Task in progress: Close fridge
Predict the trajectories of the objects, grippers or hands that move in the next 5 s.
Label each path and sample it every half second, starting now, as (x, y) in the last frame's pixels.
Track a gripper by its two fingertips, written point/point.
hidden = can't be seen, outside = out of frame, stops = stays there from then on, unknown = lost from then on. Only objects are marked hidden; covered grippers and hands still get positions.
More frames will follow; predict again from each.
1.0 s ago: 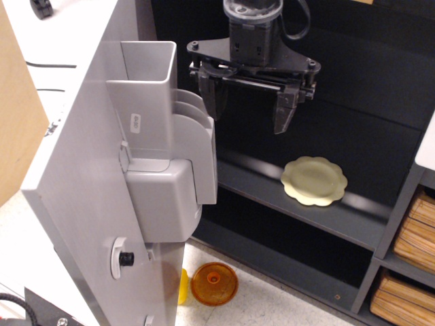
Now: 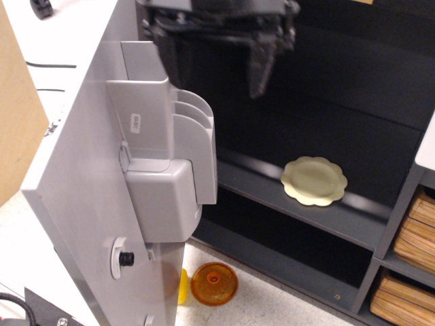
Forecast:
silver fridge door: (121, 170) (121, 170) (121, 170) (137, 175) (198, 163) (246, 163) (283, 153) (284, 152) (285, 149) (285, 142) (283, 137)
black gripper: (178, 86)/(256, 97) (95, 92)/(173, 101) (53, 84)/(129, 91) (75, 113)/(156, 123) (158, 121)/(237, 122) (182, 106)/(263, 106) (154, 114)/(230, 118) (179, 147)/(245, 161) (251, 143)/(308, 159) (283, 139)/(337, 155) (302, 136)/(356, 152)

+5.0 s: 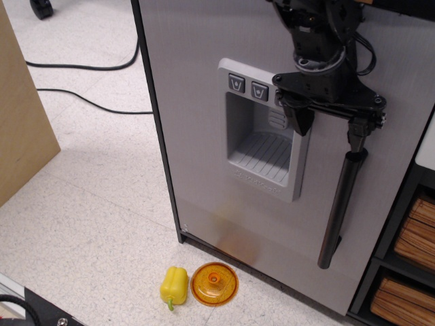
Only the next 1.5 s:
black gripper: (302, 136)/(356, 152) (309, 132)/(362, 148) (293, 139)/(345, 156) (235, 157)/(292, 175)

